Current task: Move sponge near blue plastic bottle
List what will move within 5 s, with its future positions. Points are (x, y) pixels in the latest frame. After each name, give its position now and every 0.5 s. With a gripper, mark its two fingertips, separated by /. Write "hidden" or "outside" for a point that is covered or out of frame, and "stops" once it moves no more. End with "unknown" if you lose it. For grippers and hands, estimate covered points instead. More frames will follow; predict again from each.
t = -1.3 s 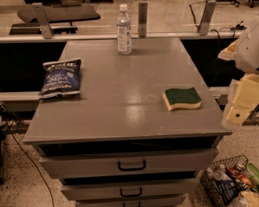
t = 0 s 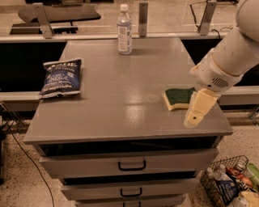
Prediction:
green and yellow sponge: (182, 99) (182, 99) (181, 100) (181, 100) (186, 90) (199, 76) (204, 66) (203, 66) (192, 63) (176, 57) (160, 53)
robot gripper: (189, 125)/(191, 72) (185, 127)/(190, 78) (183, 121)/(187, 85) (181, 112)/(184, 90) (185, 100)/(188, 82) (199, 85)/(201, 67) (204, 76)/(207, 57) (202, 76)/(206, 58) (191, 72)/(195, 54) (175, 66)/(179, 49) (158, 61)/(163, 46)

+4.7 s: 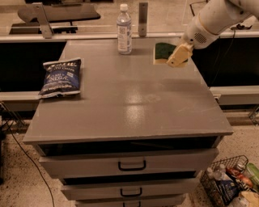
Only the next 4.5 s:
green and yellow sponge: (171, 55) (156, 53) (146, 54) (144, 54) (143, 54) (140, 53) (138, 56) stops
robot gripper: (169, 64)/(173, 48) (155, 61)/(159, 46) (144, 61)/(149, 47) (142, 61)/(147, 48) (140, 61)/(146, 47) (137, 60)/(142, 47) (132, 62)/(141, 45) (135, 61)/(148, 42) (153, 56)/(166, 38) (170, 53)/(180, 38)

